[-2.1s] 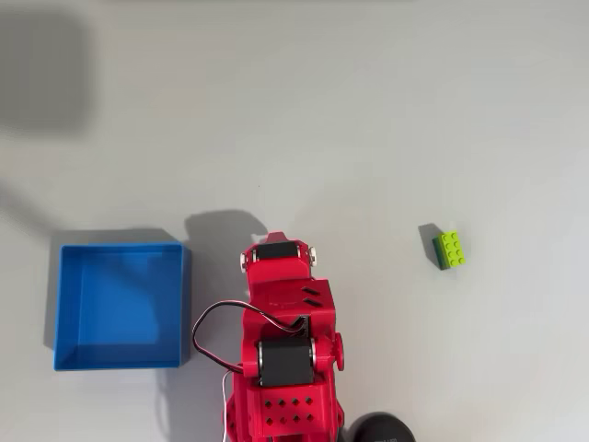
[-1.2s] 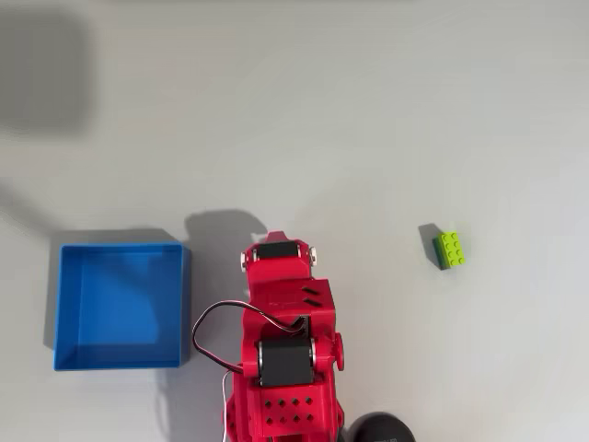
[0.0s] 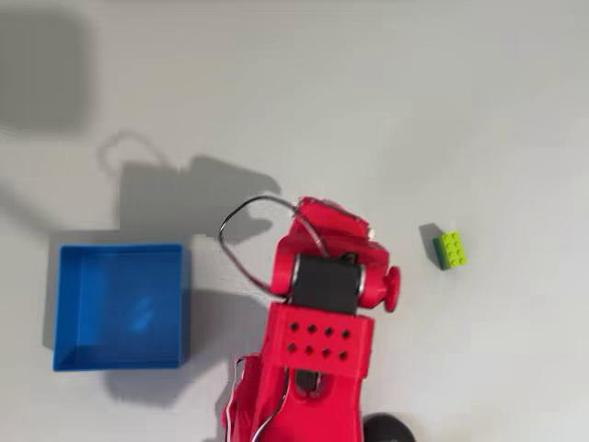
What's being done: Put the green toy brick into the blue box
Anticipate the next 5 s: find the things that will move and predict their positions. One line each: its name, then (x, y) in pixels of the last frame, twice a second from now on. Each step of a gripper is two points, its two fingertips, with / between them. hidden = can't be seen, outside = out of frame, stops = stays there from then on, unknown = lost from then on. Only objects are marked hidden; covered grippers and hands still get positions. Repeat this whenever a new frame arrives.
red robot gripper: (329, 221)/(322, 254) (402, 214)/(380, 256) (453, 218)/(421, 256) (474, 231)/(437, 262) (476, 236)/(441, 264) (468, 239)/(441, 261) (460, 239)/(439, 257) (452, 229)/(433, 247) (384, 191)/(374, 215) (244, 200)/(248, 223) (145, 226)/(160, 247)

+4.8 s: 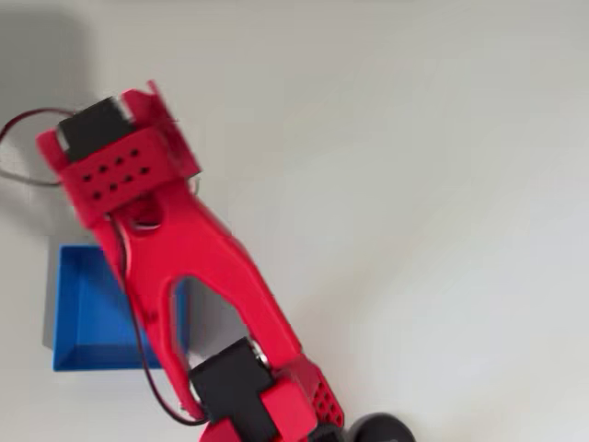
red robot gripper: (157, 207)/(170, 230) (126, 255)/(144, 273) (99, 292)/(123, 307) (94, 287)/(120, 303) (84, 281)/(121, 305) (109, 231)/(137, 262) (227, 172)/(237, 215) (269, 198)/(272, 225) (277, 219)/(278, 235) (282, 218)/(282, 233) (283, 218)/(283, 232)

